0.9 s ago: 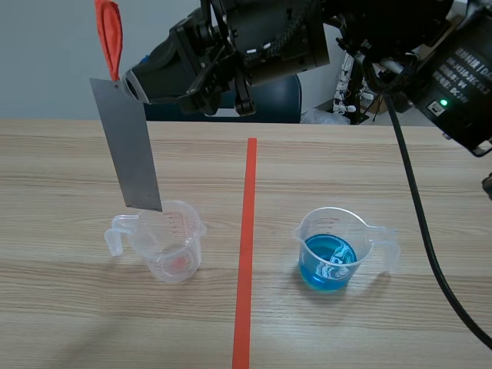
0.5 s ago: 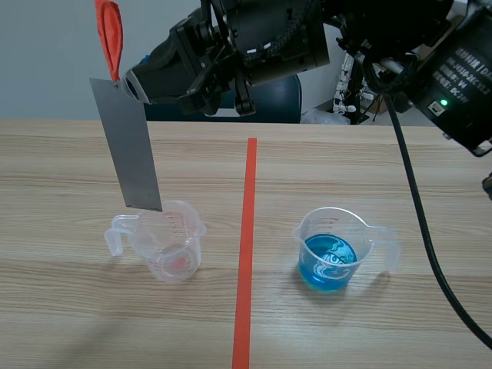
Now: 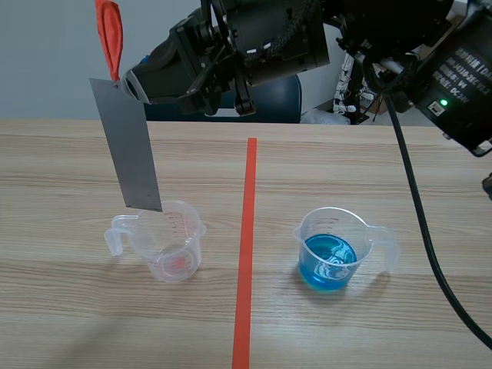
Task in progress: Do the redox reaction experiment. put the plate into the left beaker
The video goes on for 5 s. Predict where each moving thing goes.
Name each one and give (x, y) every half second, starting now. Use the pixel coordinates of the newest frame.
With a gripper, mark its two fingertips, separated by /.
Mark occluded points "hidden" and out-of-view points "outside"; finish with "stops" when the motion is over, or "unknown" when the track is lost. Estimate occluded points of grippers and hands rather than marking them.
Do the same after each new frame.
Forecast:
gray metal plate with red loop: (129, 138) (131, 138) (137, 147) (149, 155) (159, 159) (157, 171) (159, 185) (162, 200) (158, 206) (153, 213) hidden
robot's right gripper: (134, 83)/(135, 82) (136, 83)/(136, 82) (142, 98)/(143, 97) (145, 99)/(145, 99) (164, 111)/(165, 110) (159, 131)/(159, 131) (162, 139)/(163, 139) (169, 159)/(169, 158) (161, 176)/(161, 176) (155, 188)/(155, 187) (139, 218)/(174, 162)

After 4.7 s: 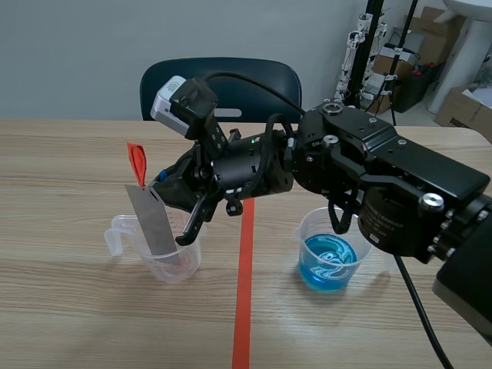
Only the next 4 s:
robot's right gripper: (155, 188)/(155, 187) (141, 219)/(175, 163) stops

